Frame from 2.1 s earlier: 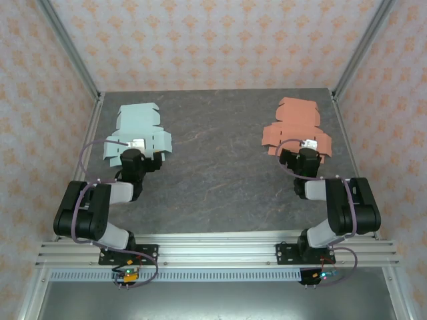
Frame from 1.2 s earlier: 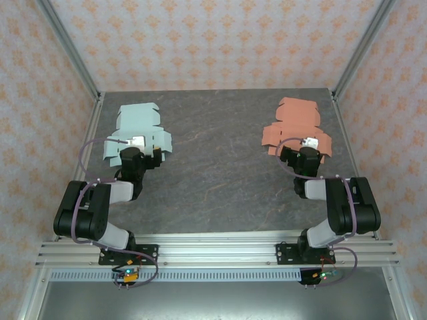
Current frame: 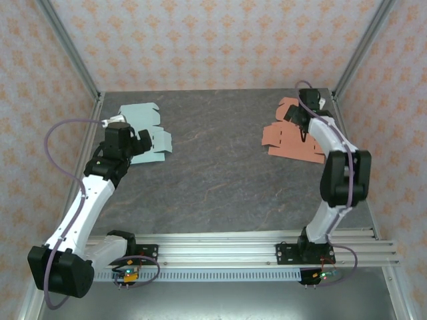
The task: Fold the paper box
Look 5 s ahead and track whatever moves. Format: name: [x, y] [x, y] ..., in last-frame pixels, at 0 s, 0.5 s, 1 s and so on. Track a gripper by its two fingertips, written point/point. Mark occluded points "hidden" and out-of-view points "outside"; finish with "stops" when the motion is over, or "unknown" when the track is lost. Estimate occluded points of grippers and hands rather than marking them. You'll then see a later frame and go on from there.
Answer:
salmon-pink paper box blank: [297, 131] [290, 133] [266, 145] [261, 147] [261, 147] [259, 149] [254, 153] [251, 155] [251, 155] [251, 155] [246, 157]
robot's left gripper: [116, 142]/[142, 135] [116, 150]/[142, 142] [127, 154]/[151, 146] [172, 158]/[195, 156] [180, 159]/[202, 157] [181, 162]/[203, 163] [186, 163]/[207, 164] [189, 166]/[210, 166] [207, 172]/[226, 170] stops
robot's right gripper: [294, 116]/[315, 126] [271, 132]/[291, 140] [234, 145]/[253, 152] [285, 137]/[302, 150] [272, 142]/[286, 150] [277, 141]/[294, 150] [267, 149]/[281, 155] [262, 155]/[278, 161] [261, 168]/[275, 174] [262, 167]/[278, 172] [250, 170]/[262, 176]

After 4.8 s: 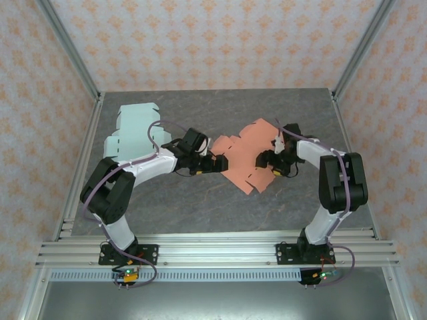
salmon-pink paper box blank: [250, 155] [241, 160] [236, 162] [232, 162] [229, 162] [227, 162] [224, 161] [225, 157] [227, 151] stops
robot's left gripper: [207, 170]/[226, 168] [206, 170]/[225, 169] [205, 170]/[225, 168] [205, 170]/[225, 168] [188, 150]/[208, 146] [197, 172]/[216, 168] [204, 173]/[221, 167] [196, 159]/[214, 153] [178, 150]/[193, 139] [183, 157]/[191, 138] [191, 147]/[193, 136]
robot's right gripper: [257, 167]/[271, 172] [245, 170]/[253, 175] [238, 175]/[247, 181] [238, 181]/[240, 183] [237, 176]/[241, 179] [230, 184]/[234, 186] [225, 182]/[228, 184] [223, 175]/[224, 175] [221, 156]/[221, 156] [221, 146]/[221, 146] [219, 146]/[219, 146]

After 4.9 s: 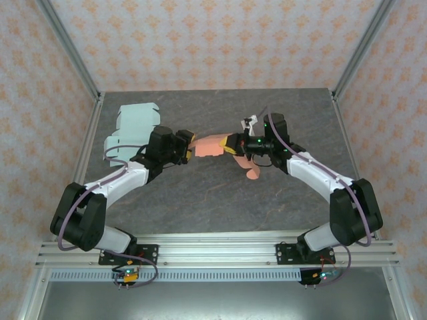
salmon-pink paper box blank: [229, 150] [229, 148] [193, 146] [195, 164] [196, 178] [196, 178] [198, 179] [206, 181] [214, 184] [221, 185] [225, 177]
robot's left gripper: [191, 150]/[193, 137] [190, 139]/[190, 139] [173, 121]/[173, 120] [174, 130]/[174, 130] [214, 140]/[231, 129] [182, 129]/[206, 123] [166, 140]/[190, 138] [169, 147]/[192, 146] [169, 155]/[189, 154] [183, 172]/[189, 172] [191, 167]/[191, 167]
robot's right gripper: [221, 145]/[221, 145] [218, 145]/[220, 149] [227, 141]/[239, 146] [229, 150]/[243, 155] [261, 150]/[277, 160] [237, 168]/[248, 179] [228, 184]/[233, 191] [240, 174]/[240, 174] [246, 165]/[246, 165] [247, 162]/[247, 162] [241, 158]/[254, 158]

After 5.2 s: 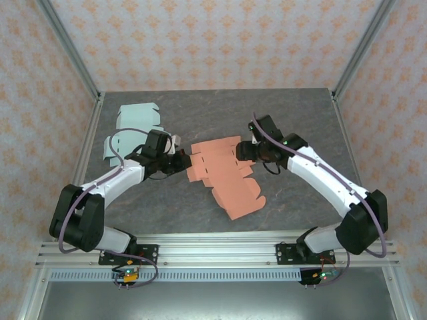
salmon-pink paper box blank: [226, 174] [227, 173] [227, 173] [230, 169] [233, 165] [235, 163] [237, 160] [238, 160] [236, 160] [235, 162] [234, 158]
robot's left gripper: [191, 164]/[192, 163] [193, 161]/[193, 161] [193, 162]/[193, 162] [192, 156]/[192, 156] [200, 154]/[200, 154] [198, 154]/[198, 154] [192, 153]/[199, 154] [190, 149]/[207, 150] [192, 156]/[208, 157] [192, 154]/[209, 155] [182, 159]/[195, 159]
robot's right gripper: [241, 153]/[256, 152] [205, 187]/[221, 180] [213, 175]/[228, 172] [211, 160]/[227, 166] [217, 131]/[225, 149] [218, 134]/[220, 138] [217, 138]/[218, 139] [217, 146]/[217, 146] [215, 143]/[216, 143] [217, 143]/[217, 144] [219, 144]/[219, 145]

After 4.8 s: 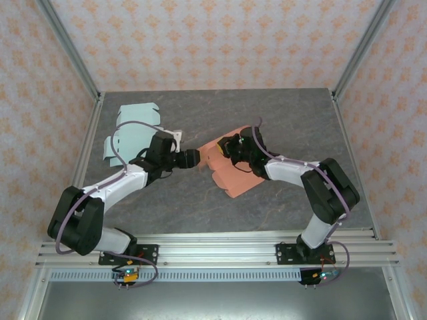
robot's left gripper: [185, 155]/[199, 155] [185, 154]/[196, 155] [190, 157]/[202, 159] [199, 154]/[208, 156] [204, 154]/[214, 157] [188, 158]/[202, 163] [178, 163]/[193, 168] [190, 155]/[203, 163] [199, 157]/[207, 162] [193, 159]/[207, 168] [188, 165]/[202, 177]

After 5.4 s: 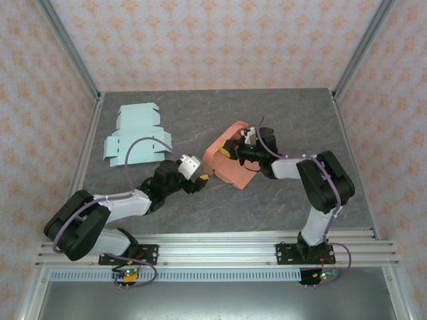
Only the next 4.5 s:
salmon-pink paper box blank: [234, 155] [235, 159] [237, 163] [238, 167] [236, 167] [235, 172] [233, 177] [229, 181] [226, 186] [220, 188]
robot's left gripper: [194, 163]/[206, 175] [203, 162]/[212, 171] [206, 163]/[213, 169] [208, 161]/[215, 167] [208, 158]/[216, 164] [209, 160]/[213, 163] [210, 158]/[214, 161] [212, 160]/[216, 163] [214, 162]/[218, 165] [216, 161]/[220, 165]
robot's right gripper: [219, 147]/[219, 147] [217, 151]/[217, 151] [218, 153]/[218, 153] [220, 155]/[220, 155] [221, 155]/[221, 155] [221, 158]/[221, 159] [230, 165]/[232, 168] [244, 141]/[254, 147] [229, 161]/[239, 164] [226, 165]/[234, 169]

